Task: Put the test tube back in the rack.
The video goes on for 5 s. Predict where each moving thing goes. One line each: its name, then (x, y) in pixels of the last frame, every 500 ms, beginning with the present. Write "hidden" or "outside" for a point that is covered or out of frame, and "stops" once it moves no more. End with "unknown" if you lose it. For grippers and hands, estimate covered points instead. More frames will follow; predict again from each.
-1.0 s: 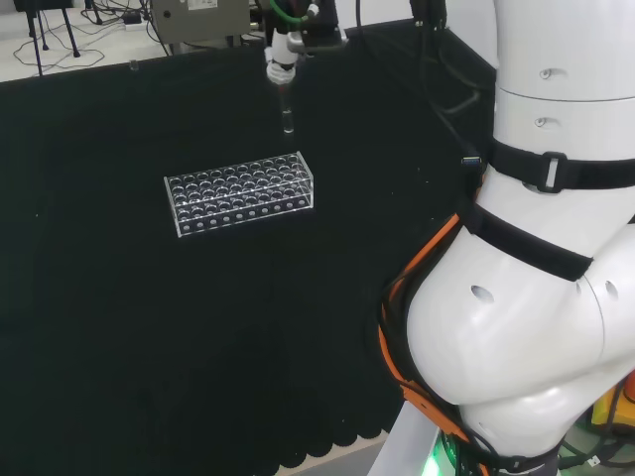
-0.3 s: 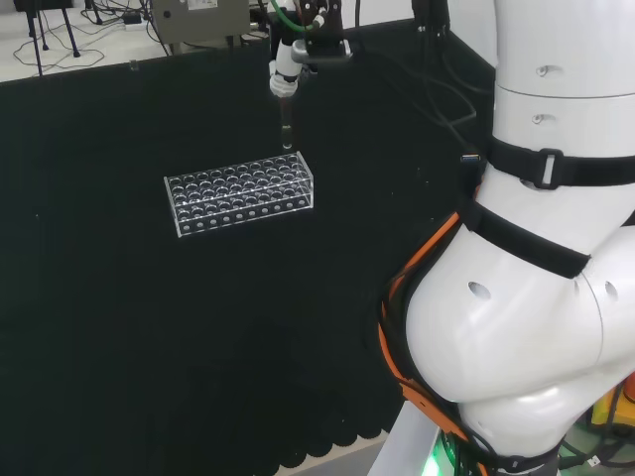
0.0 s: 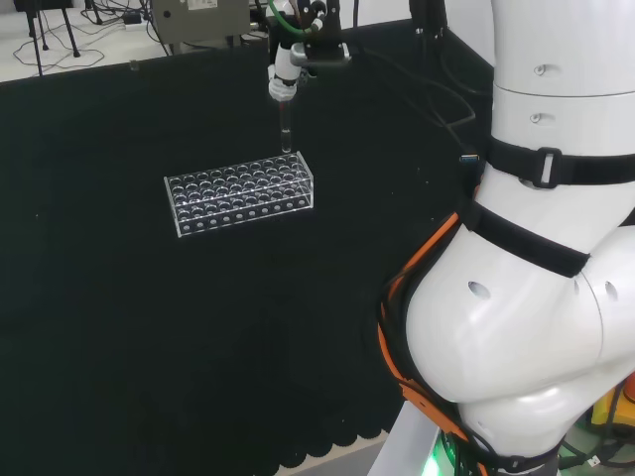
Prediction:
clear glass test tube: (285, 121) (289, 127) (293, 132) (293, 134) (293, 134) (293, 134) (294, 135) (295, 139) (295, 145) (295, 151) (294, 156)
robot's hand: (287, 87) (291, 94) (295, 101) (295, 102) (295, 103) (295, 102) (295, 104) (297, 108) (296, 115) (293, 123) (291, 127)

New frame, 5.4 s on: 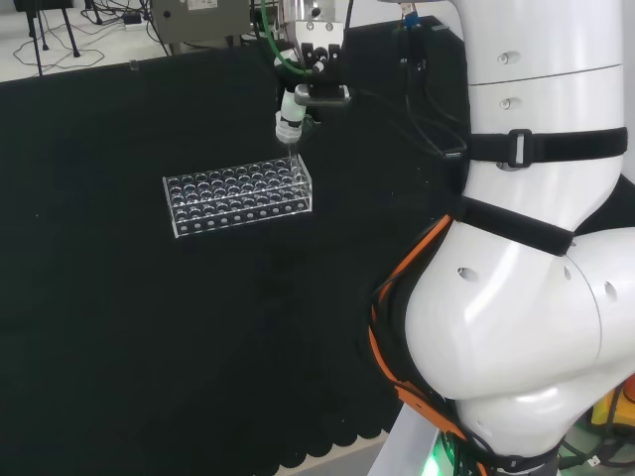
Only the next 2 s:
robot's hand: (293, 131) (296, 135) (293, 149) (288, 139) (278, 90)

